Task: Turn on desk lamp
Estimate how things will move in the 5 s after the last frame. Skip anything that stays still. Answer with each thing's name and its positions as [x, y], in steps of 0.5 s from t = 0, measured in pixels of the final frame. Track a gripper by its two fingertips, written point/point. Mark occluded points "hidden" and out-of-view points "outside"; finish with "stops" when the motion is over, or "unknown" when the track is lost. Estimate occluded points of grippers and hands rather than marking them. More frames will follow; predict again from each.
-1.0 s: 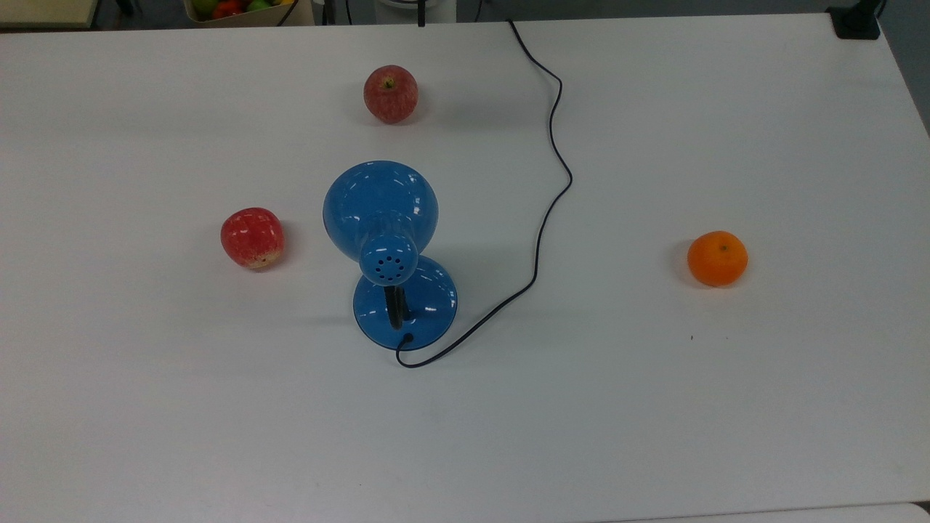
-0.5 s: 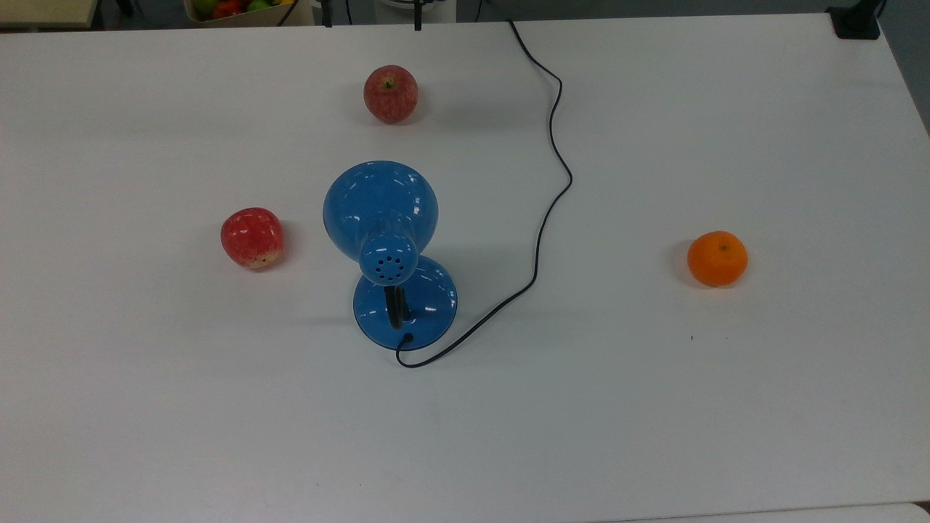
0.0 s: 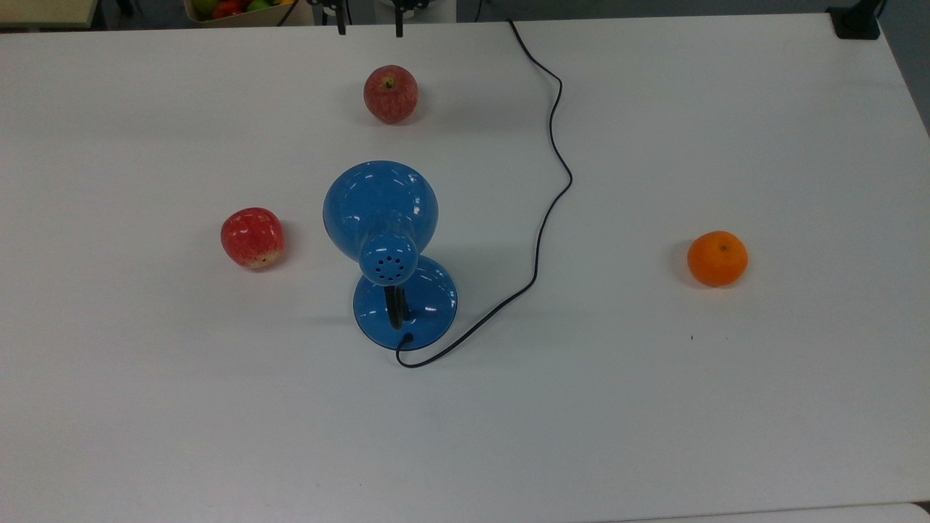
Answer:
black two-finger gripper: [341, 33]/[400, 36] [369, 50]/[377, 50] [378, 97]/[385, 97] [392, 170]/[399, 170] [400, 227]/[407, 227] [399, 258]/[407, 258] [398, 272]/[405, 272] [397, 278]/[404, 278] [393, 267]/[400, 267] [385, 242]/[393, 242] [369, 141]/[376, 141]

